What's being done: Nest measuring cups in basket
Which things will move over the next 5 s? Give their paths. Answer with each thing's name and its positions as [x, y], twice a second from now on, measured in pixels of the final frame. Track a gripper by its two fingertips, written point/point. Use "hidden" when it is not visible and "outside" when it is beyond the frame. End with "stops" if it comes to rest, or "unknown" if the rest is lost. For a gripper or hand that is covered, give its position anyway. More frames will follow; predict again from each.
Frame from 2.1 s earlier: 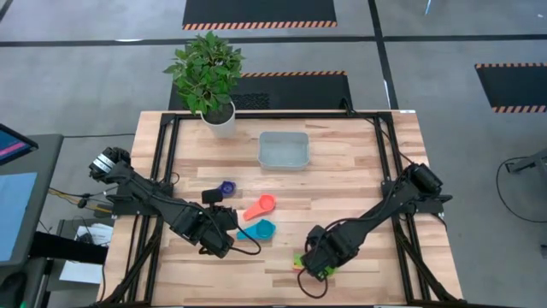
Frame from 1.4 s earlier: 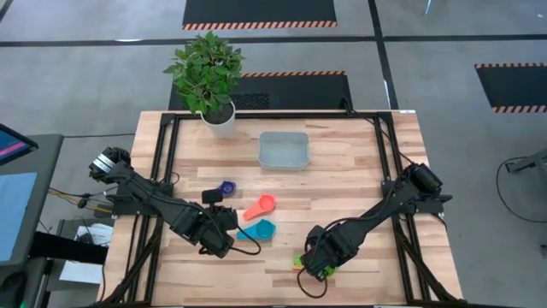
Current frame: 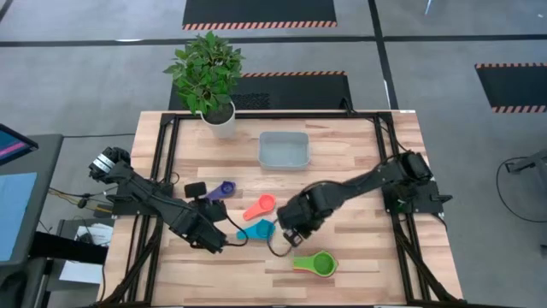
teal measuring cup: [259, 230] [261, 230] [263, 230] [265, 229] [265, 230] [265, 230] [265, 230] [262, 231] [262, 230] [281, 242] [300, 253]
robot's right gripper: [303, 234]/[308, 229] [268, 229]/[273, 225] [259, 233]/[263, 229] [269, 219]/[273, 215] [274, 220]/[278, 215] [272, 222]/[276, 217] [270, 221]/[274, 216] [273, 225]/[277, 220] [273, 224]/[273, 224] [290, 222]/[291, 221] [315, 249]/[315, 248]

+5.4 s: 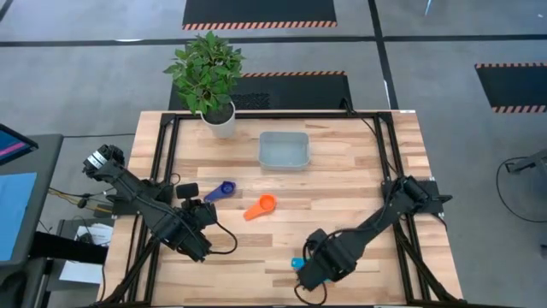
robot's left gripper: [202, 207]/[203, 212] [202, 208]/[202, 213] [202, 208]/[202, 213] [201, 209]/[202, 214] [202, 210]/[203, 215] [202, 209]/[203, 215] [208, 206]/[209, 211] [256, 197]/[257, 202] [222, 180]/[224, 184] [222, 183]/[223, 186] [231, 190]/[231, 191]
robot's right gripper: [333, 261]/[334, 260] [332, 256]/[333, 255] [331, 257]/[333, 255] [332, 259]/[335, 256] [326, 252]/[330, 249] [299, 230]/[302, 227] [274, 198]/[276, 196] [316, 163]/[319, 161] [325, 170]/[327, 167] [322, 175]/[324, 172] [322, 175]/[324, 173]

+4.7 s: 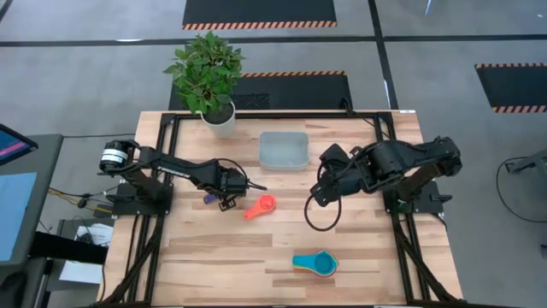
orange measuring cup: [262, 206] [262, 206] [262, 206] [262, 206] [262, 206] [262, 206] [264, 206] [268, 207] [273, 207] [287, 208] [292, 209]
purple measuring cup: [221, 191] [224, 190] hidden hidden hidden [279, 234] stops
robot's left gripper: [222, 185]/[223, 186] [234, 197]/[234, 197] [235, 218]/[235, 218] [248, 243]/[248, 243] [289, 229]/[289, 229] [266, 204]/[266, 204] [265, 198]/[265, 198] [269, 202]/[269, 202] [283, 205]/[283, 205] [299, 207]/[299, 207] [255, 208]/[255, 208]
robot's right gripper: [322, 175]/[324, 173] [322, 175]/[324, 173] [322, 175]/[324, 173] [323, 177]/[325, 175] [325, 189]/[327, 186] [326, 192]/[328, 190] [333, 172]/[335, 169] [341, 173]/[343, 170] [341, 173]/[343, 170] [341, 173]/[343, 170] [341, 179]/[342, 175]

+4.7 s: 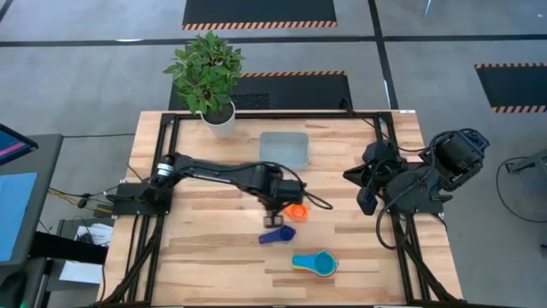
robot's left gripper: [277, 202]/[277, 202] [234, 210]/[234, 210] [183, 204]/[183, 204] [214, 199]/[214, 199] stops
robot's right gripper: [343, 175]/[344, 172] [337, 182]/[338, 179] [310, 186]/[312, 183] [297, 197]/[298, 194] [296, 215]/[297, 212] [314, 191]/[315, 188] [302, 206]/[302, 203] [302, 219]/[302, 216] [294, 217]/[296, 209] [295, 222]/[298, 209] [296, 223]/[299, 213]

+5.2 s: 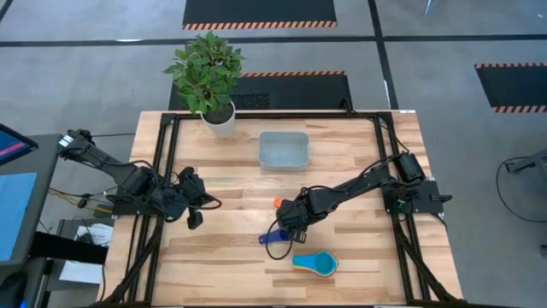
orange measuring cup: [292, 209] [292, 209] [292, 209] [291, 210] [294, 211] [311, 243] [314, 256] stops
robot's right gripper: [295, 223]/[298, 213] [293, 222]/[296, 215] [292, 220]/[294, 214] [293, 218]/[294, 216] [299, 218]/[299, 218] [318, 256]/[318, 256] [320, 274]/[320, 274] [322, 268]/[322, 268] [322, 270]/[324, 266] [320, 269]/[323, 261] [309, 243]/[314, 236]

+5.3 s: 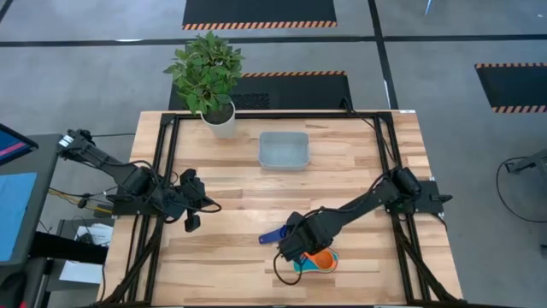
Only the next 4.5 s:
robot's right gripper: [309, 239]/[312, 234] [307, 239]/[311, 234] [304, 249]/[307, 243] [307, 258]/[309, 252] [301, 258]/[303, 252] [313, 290]/[313, 284] [313, 292]/[315, 286] [313, 291]/[315, 286] stops

